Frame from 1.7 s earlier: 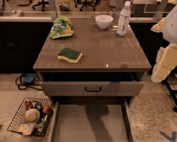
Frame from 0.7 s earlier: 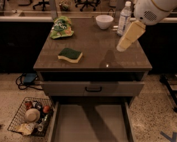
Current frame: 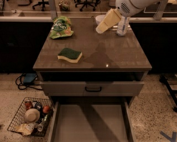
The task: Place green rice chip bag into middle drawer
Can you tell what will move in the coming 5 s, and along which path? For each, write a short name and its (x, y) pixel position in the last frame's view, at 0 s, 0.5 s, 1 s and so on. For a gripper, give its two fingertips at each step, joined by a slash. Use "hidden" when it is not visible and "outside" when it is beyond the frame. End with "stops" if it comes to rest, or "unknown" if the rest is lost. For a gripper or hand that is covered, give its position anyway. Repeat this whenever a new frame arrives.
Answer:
robot gripper: (98, 31)/(114, 12) (94, 29)/(110, 10) (78, 23)/(94, 8) (61, 19)/(77, 7) (54, 20)/(71, 9) (53, 22)/(70, 11) (48, 27)/(67, 16) (48, 31)/(67, 20) (48, 32)/(68, 22) (46, 32)/(67, 23) (45, 33)/(67, 24)

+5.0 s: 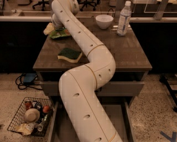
green rice chip bag: (61, 27) (61, 28) (61, 28) (61, 28) (61, 29) (58, 25) (58, 18) (60, 10) (64, 4) (72, 4) (74, 7)
robot gripper: (45, 33)/(67, 24) (48, 33)/(64, 26) (50, 33)/(63, 27) (52, 33)/(61, 27) (53, 32)/(60, 27) (51, 28)/(57, 23) (51, 20)/(55, 15) (53, 11)/(56, 6) (57, 4)/(60, 0) (64, 3)/(67, 0) (66, 6)/(69, 1)

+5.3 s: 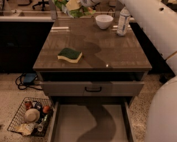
green rice chip bag: (74, 8) (81, 8) (94, 11) (109, 19) (121, 35) (134, 51) (142, 66) (145, 89) (148, 113) (136, 116) (124, 119)
robot gripper: (67, 7)/(70, 1) (77, 7)/(80, 0) (93, 11)/(97, 3) (110, 19)/(114, 10) (124, 36)/(128, 26) (138, 53)/(142, 42) (145, 68)/(149, 57) (149, 92)/(152, 80) (153, 115)/(154, 103) (141, 117)/(142, 107) (129, 120)/(130, 111)

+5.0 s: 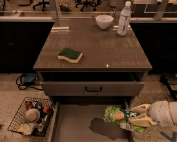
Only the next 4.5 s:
green rice chip bag: (124, 119) (107, 118) (96, 118) (93, 117) (91, 118) (91, 120) (90, 122) (90, 122) (93, 126) (95, 130)
robot gripper: (129, 120)/(130, 111) (111, 118)/(113, 110) (100, 119)/(101, 111) (96, 117)/(98, 111) (95, 118)/(97, 112) (94, 120)/(97, 114) (94, 122)/(96, 116) (93, 122)/(96, 116) (93, 123)/(95, 116) (92, 123)/(95, 116)

